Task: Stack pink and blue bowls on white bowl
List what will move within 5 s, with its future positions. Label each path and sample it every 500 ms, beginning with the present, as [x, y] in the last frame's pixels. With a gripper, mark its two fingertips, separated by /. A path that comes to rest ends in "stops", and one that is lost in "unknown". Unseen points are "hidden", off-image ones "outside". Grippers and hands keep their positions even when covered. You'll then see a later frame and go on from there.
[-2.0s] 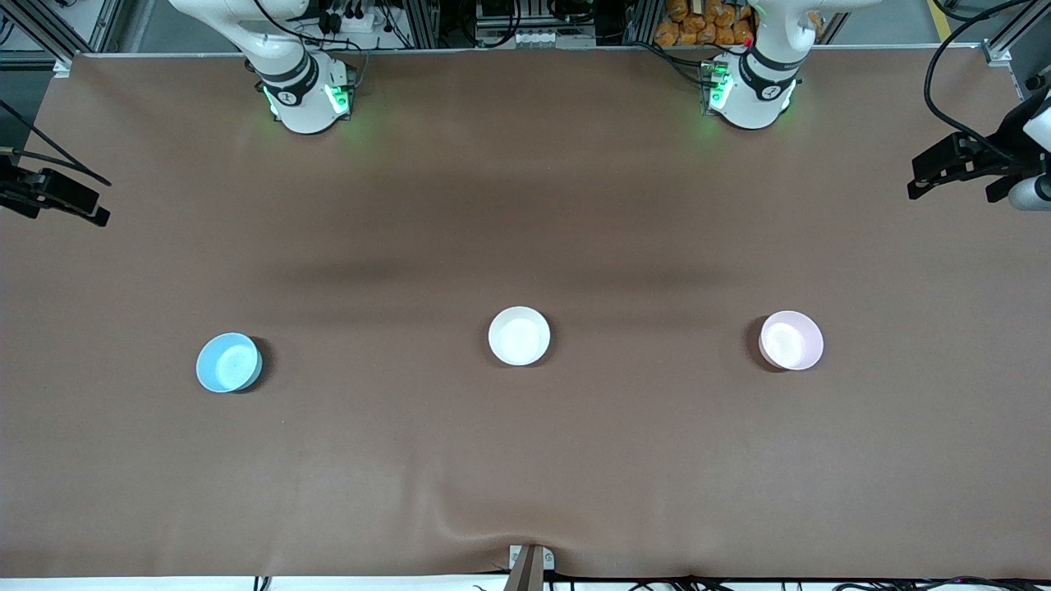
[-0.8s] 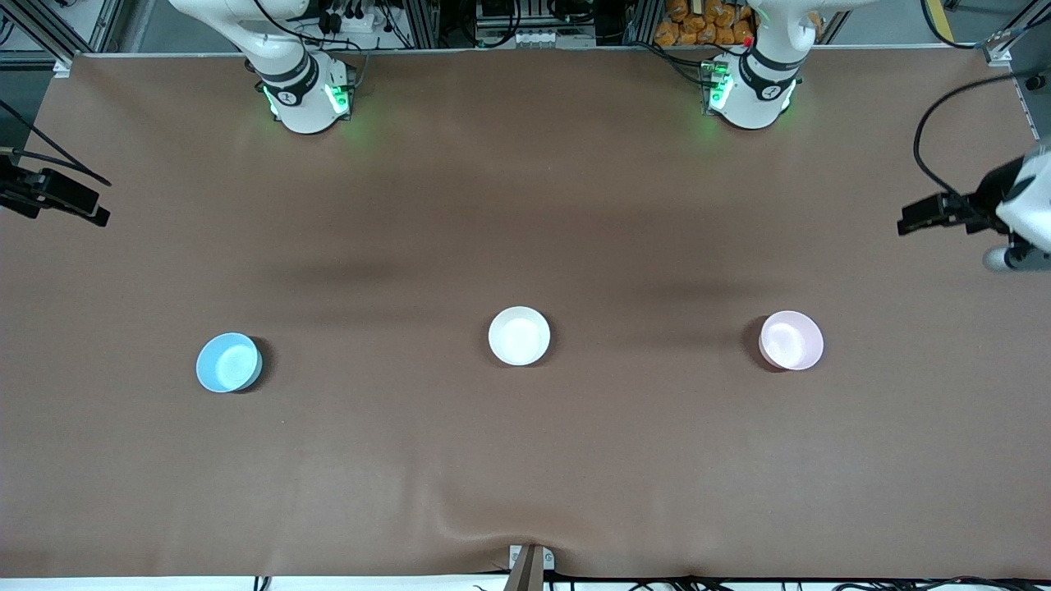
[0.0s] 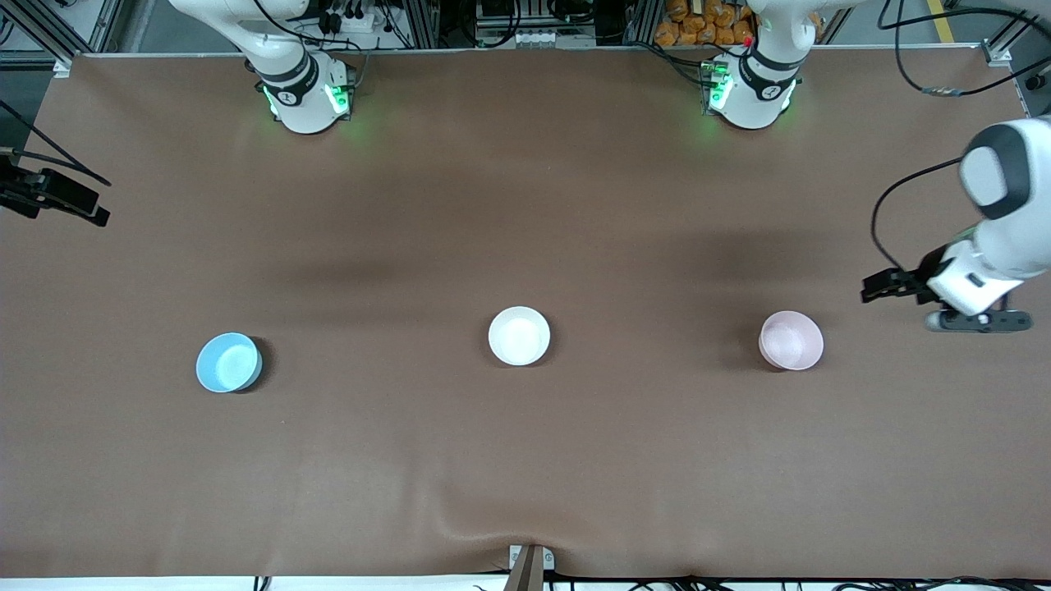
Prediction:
pink bowl: [792, 340] [792, 340] [792, 340] [792, 340] [792, 340] [791, 344] [759, 349] [702, 352] [641, 353] [556, 333] [528, 331]
robot's left gripper: [867, 298]/[917, 299] [827, 324]/[873, 324] [812, 343]/[851, 343] [808, 348]/[835, 348] [813, 348]/[827, 349] [817, 348]/[821, 348] [814, 357]/[815, 357] [778, 359]/[779, 359] [668, 350]/[669, 349] [574, 324]/[575, 323] [547, 329]/[548, 329]

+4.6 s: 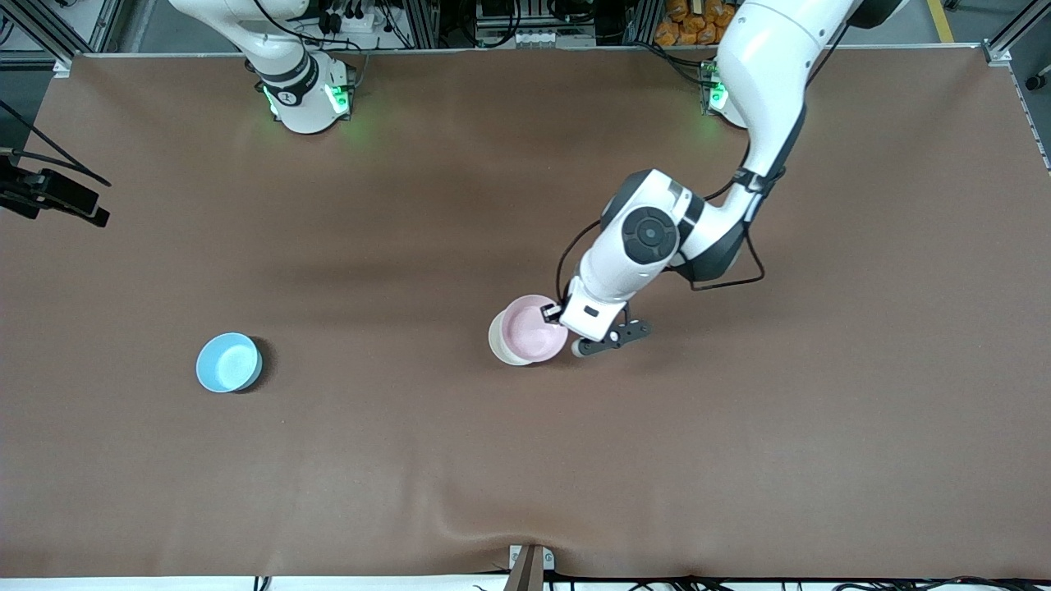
blue bowl: [228, 363] [228, 363] [228, 363] [228, 363] [228, 363] [228, 363] [228, 363] [228, 363] [231, 362] [238, 360] [299, 354]
robot's left gripper: [560, 320]/[561, 320] [543, 329]/[544, 329] [539, 328]/[540, 327] [542, 329]/[543, 329] [543, 328]/[544, 328] [533, 332]/[548, 327] [539, 336]/[581, 320] [617, 349]/[664, 332] [710, 348]/[763, 337] [789, 308]/[847, 302] [846, 218]/[913, 212]
robot's right gripper: [41, 213]/[104, 220] [41, 213]/[105, 220] [41, 213]/[105, 220] [87, 257]/[148, 262] [125, 306]/[170, 315] [135, 325]/[181, 331] [166, 359]/[210, 362] [181, 364]/[216, 364] [203, 361]/[210, 361] [208, 361]/[209, 361] [254, 350]/[255, 350]

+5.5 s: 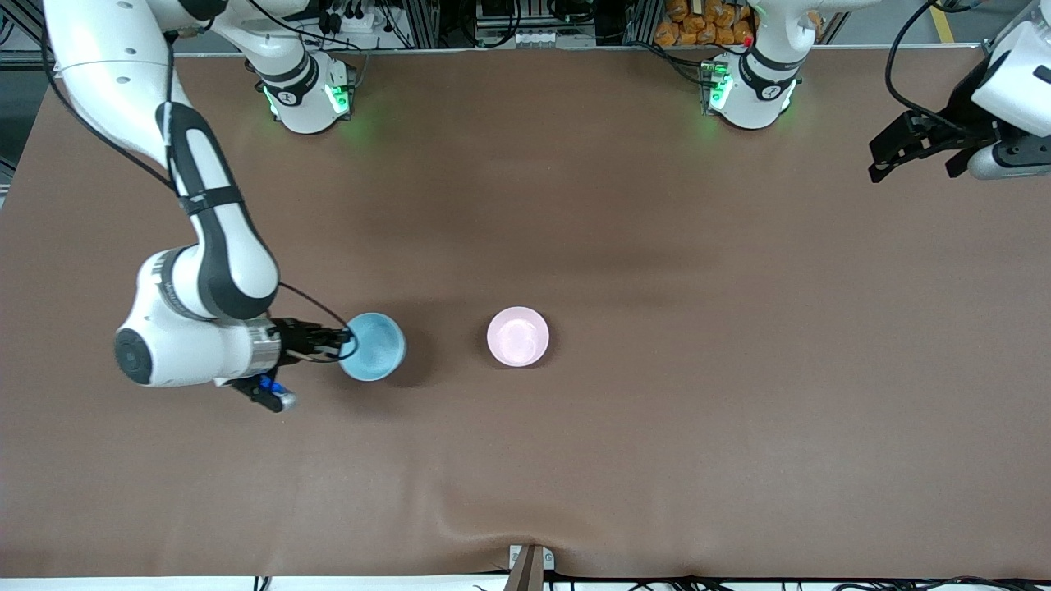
blue bowl: [371, 346] [449, 347] [511, 338] [514, 335] [507, 339] stops
robot's left gripper: [875, 178]/[945, 172] [892, 188]/[964, 187] stops
robot's right gripper: [349, 334]/[350, 334] [430, 330]/[431, 330] [490, 320]/[491, 321] [490, 318]/[491, 319] [470, 315]/[490, 328] [388, 329]/[427, 350] [268, 323]/[313, 336] [174, 287]/[228, 287] [117, 236]/[180, 235] [69, 207]/[138, 211] [85, 194]/[150, 199]

